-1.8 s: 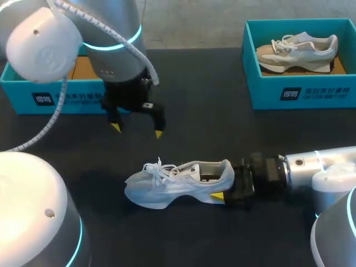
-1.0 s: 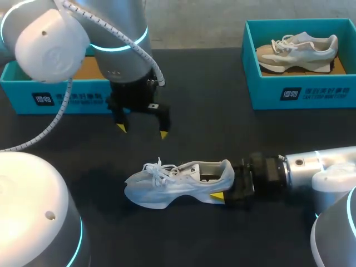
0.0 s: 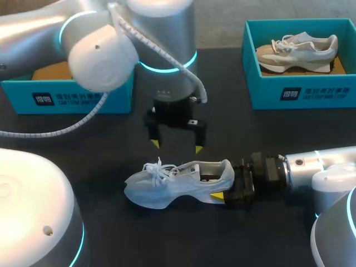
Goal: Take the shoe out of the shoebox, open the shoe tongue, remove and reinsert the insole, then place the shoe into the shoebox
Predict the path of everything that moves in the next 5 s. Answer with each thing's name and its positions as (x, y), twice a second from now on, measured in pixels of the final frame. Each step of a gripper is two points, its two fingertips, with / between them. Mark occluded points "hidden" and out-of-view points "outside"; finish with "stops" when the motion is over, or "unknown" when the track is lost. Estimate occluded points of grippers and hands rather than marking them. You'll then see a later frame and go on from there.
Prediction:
robot's left gripper: (162, 144)/(195, 148) (170, 148)/(202, 153) (172, 158)/(204, 163) (178, 161)/(210, 165) (176, 165)/(207, 169) (171, 167)/(202, 173) (165, 167)/(196, 173) (160, 168)/(192, 172) (162, 167)/(186, 169) (166, 167)/(181, 168) (172, 167)/(181, 167)

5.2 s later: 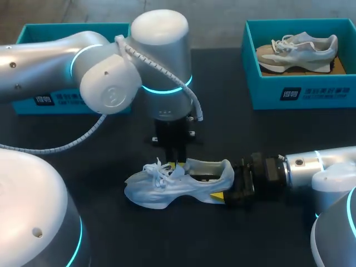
robot's left gripper: (177, 166)/(179, 166) (165, 167)/(166, 167) (141, 172)/(143, 172) (136, 178)/(137, 178) (131, 180)/(137, 179) (123, 163)/(147, 160) (136, 147)/(147, 149) (150, 136)/(150, 137) (162, 138)/(162, 138) (172, 138)/(172, 138) (179, 145)/(179, 146)

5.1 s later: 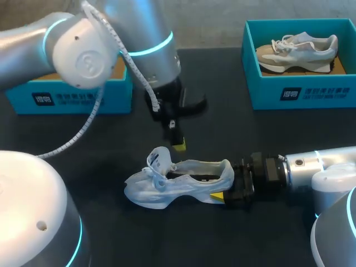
robot's left gripper: (182, 149)/(182, 150) (189, 161)/(189, 161) (194, 171)/(193, 172) (198, 176)/(198, 176) (197, 179)/(197, 179) (190, 186)/(190, 186) (186, 192)/(186, 193) (187, 190)/(187, 196) (189, 186)/(189, 195) (190, 182)/(190, 193) (188, 176)/(188, 186)

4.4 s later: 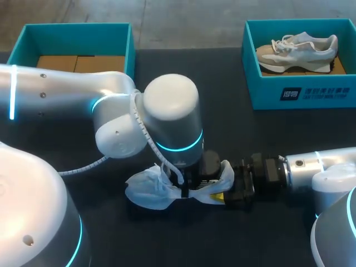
robot's left gripper: (190, 183)/(189, 193) (189, 179)/(189, 189) (189, 176)/(189, 182) (191, 177)/(191, 179) (187, 175)/(187, 177) (186, 176)/(186, 178) (184, 173)/(183, 175) (191, 167)/(189, 177) (191, 168)/(189, 178) (192, 170)/(191, 181) (194, 171)/(193, 182)

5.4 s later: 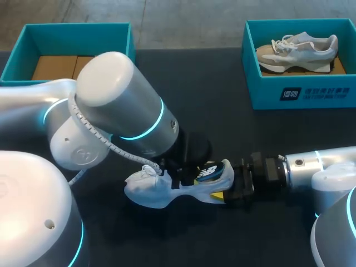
robot's left gripper: (195, 171)/(195, 182) (202, 169)/(202, 180) (206, 173)/(207, 184) (206, 173)/(207, 184) (208, 169)/(210, 180) (211, 168)/(212, 179) (212, 166)/(213, 176) (210, 167)/(213, 176) (211, 169)/(212, 170) (214, 171)/(215, 173) (216, 170)/(216, 172)

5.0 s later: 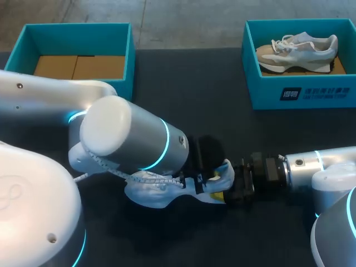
black and blue insole: (186, 175) (188, 175) (190, 175) (190, 175) (191, 176) (191, 175) (192, 173) (198, 172) (207, 168) (217, 165) (224, 162)
robot's left gripper: (216, 170)/(216, 172) (225, 166)/(225, 169) (217, 159)/(224, 183) (211, 163)/(216, 178) (211, 164)/(216, 177) (214, 163)/(217, 173) (215, 168)/(215, 170) (221, 168)/(222, 169) (231, 162)/(232, 164) (241, 155)/(241, 157) (248, 148)/(249, 150)

